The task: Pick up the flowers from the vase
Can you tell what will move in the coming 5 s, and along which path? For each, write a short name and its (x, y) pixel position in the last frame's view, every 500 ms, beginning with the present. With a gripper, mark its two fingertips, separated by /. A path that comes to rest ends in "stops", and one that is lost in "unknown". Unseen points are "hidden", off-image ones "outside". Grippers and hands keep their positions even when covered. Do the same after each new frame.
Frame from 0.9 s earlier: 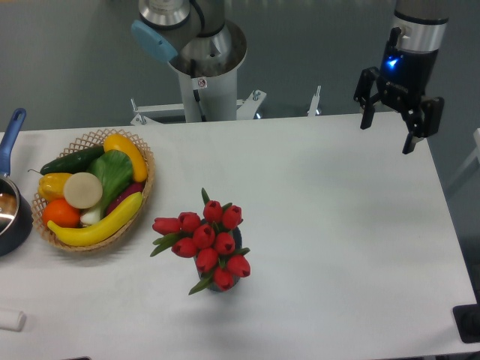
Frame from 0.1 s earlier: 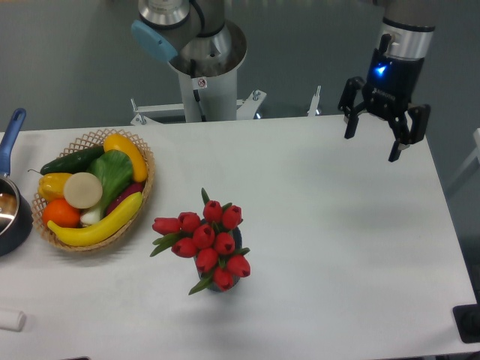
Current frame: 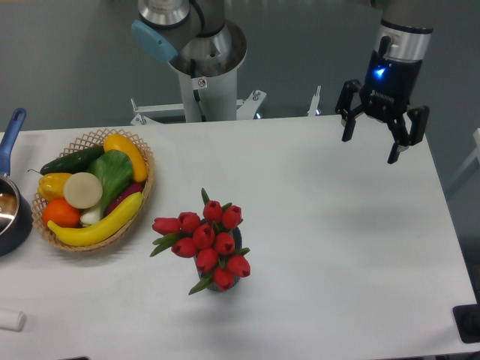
red tulip bouquet: (206, 242) (206, 241) (205, 235) (201, 226) (200, 223) (200, 223) (200, 223) (200, 223) (200, 223) (200, 223) (196, 222)
dark grey ribbed vase: (215, 255) (215, 254) (213, 248) (211, 240) stops
gripper: (387, 162)/(344, 141) (375, 174)/(330, 155) (352, 190)/(309, 169) (329, 197)/(289, 173) (285, 206)/(247, 178) (240, 210)/(206, 178) (225, 213)/(194, 180) (228, 219)/(197, 186) (224, 229)/(194, 194) (218, 236)/(189, 201) (212, 240)/(187, 208)

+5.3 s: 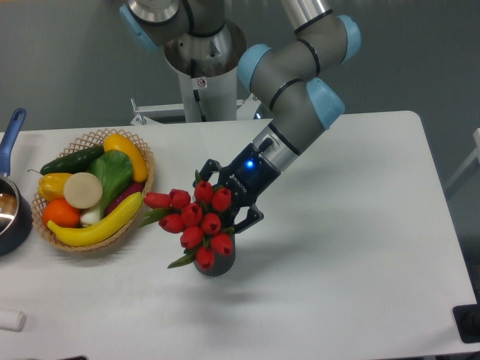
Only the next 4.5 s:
red tulip bouquet: (193, 220) (191, 217) (189, 211) (188, 200) (185, 178) (185, 161) (214, 149) (287, 150) (340, 176) (343, 178)
gripper: (208, 238)/(189, 213) (209, 236)/(192, 215) (210, 230)/(191, 208) (207, 218)/(190, 201) (199, 201)/(180, 183) (195, 187)/(174, 168) (219, 174)/(195, 155) (301, 172)/(274, 156) (346, 202)/(319, 188) (348, 203)/(321, 189)

